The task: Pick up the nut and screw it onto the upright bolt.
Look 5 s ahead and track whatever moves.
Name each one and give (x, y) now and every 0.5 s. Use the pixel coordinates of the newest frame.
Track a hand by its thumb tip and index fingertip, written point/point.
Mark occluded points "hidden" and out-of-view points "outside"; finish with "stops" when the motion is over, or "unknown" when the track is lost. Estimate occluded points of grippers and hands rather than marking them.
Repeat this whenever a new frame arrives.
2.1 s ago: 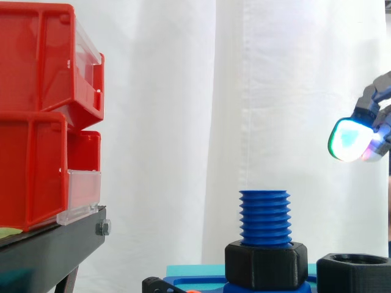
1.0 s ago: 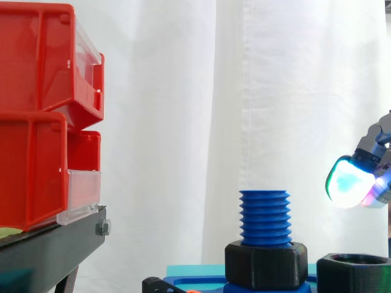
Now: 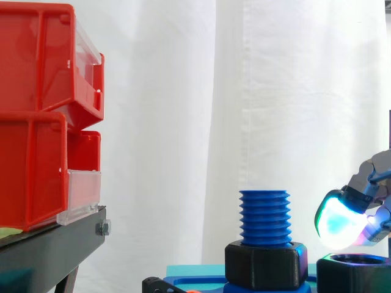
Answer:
black hex nut: (358, 275) (358, 275) (360, 275) (362, 276) (364, 276) (364, 276) (380, 243) (347, 190) (302, 134) (271, 137) (266, 166)
robot hand with glowing fingertips: (390, 237)/(334, 244) (390, 239)/(326, 244) (390, 249)/(329, 253) (390, 259)/(337, 261) (390, 268)/(343, 268) (390, 271)/(343, 272) (390, 235)/(359, 246) (362, 178)/(328, 200) (325, 118)/(285, 150) (301, 125)/(255, 153) (299, 158)/(251, 179)

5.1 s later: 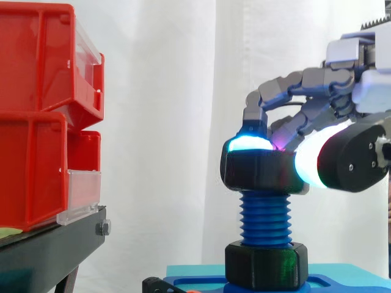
black hex nut: (265, 172) (264, 173) (262, 174) (257, 164) (261, 167) (258, 169) (257, 178) (261, 183) stops
robot hand with glowing fingertips: (299, 165)/(250, 184) (298, 168)/(250, 190) (298, 170)/(249, 197) (293, 153)/(244, 184) (296, 158)/(247, 188) (292, 159)/(245, 188) (289, 167)/(243, 193) (293, 176)/(247, 202) (296, 181)/(248, 207) (298, 184)/(248, 209) (299, 186)/(248, 211)

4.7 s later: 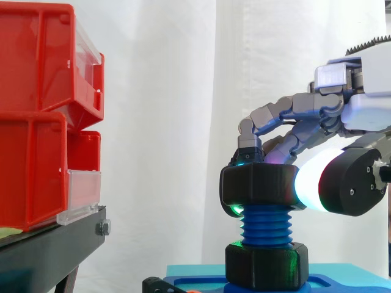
black hex nut: (263, 185) (263, 186) (263, 192) (262, 192) (262, 192) (262, 192) (262, 192) (262, 192) (265, 192) (267, 192) (266, 203)
robot hand with glowing fingertips: (299, 186)/(248, 211) (300, 186)/(247, 211) (304, 189)/(243, 214) (291, 126)/(225, 190) (278, 63)/(207, 166) (271, 31)/(199, 156) (275, 43)/(203, 168) (278, 56)/(208, 181) (273, 116)/(215, 223) (274, 118)/(219, 225) (273, 130)/(244, 227)

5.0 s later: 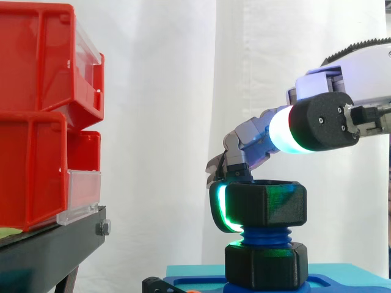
robot hand with glowing fingertips: (273, 130)/(244, 227) (268, 119)/(249, 206) (262, 113)/(238, 194) (254, 114)/(205, 195) (258, 102)/(211, 200) (265, 117)/(222, 206) (267, 130)/(256, 207) (262, 123)/(239, 197) (249, 115)/(187, 197) (254, 108)/(167, 210) (263, 111)/(172, 218)

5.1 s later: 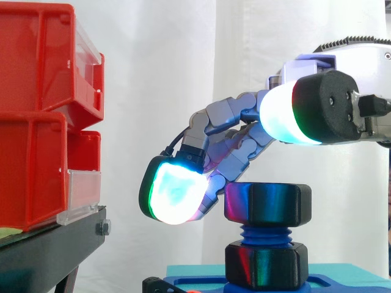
robot hand with glowing fingertips: (264, 112)/(173, 219) (268, 121)/(197, 219) (268, 129)/(218, 222) (269, 136)/(240, 225) (269, 136)/(240, 221) (268, 122)/(209, 207) (271, 115)/(188, 202) (282, 122)/(199, 215) (286, 128)/(217, 216) (287, 130)/(235, 212) (284, 116)/(223, 195)

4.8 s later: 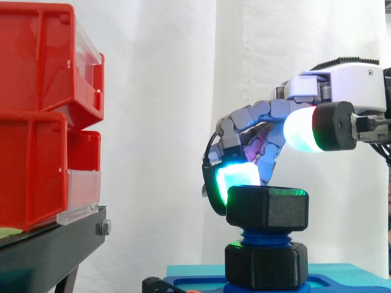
robot hand with glowing fingertips: (287, 129)/(243, 208) (280, 97)/(194, 177) (289, 110)/(183, 195) (296, 121)/(180, 212) (296, 128)/(203, 221) (292, 134)/(222, 224) (292, 144)/(240, 227) (292, 149)/(258, 224) (287, 131)/(252, 206) (281, 112)/(214, 190) (283, 109)/(194, 186)

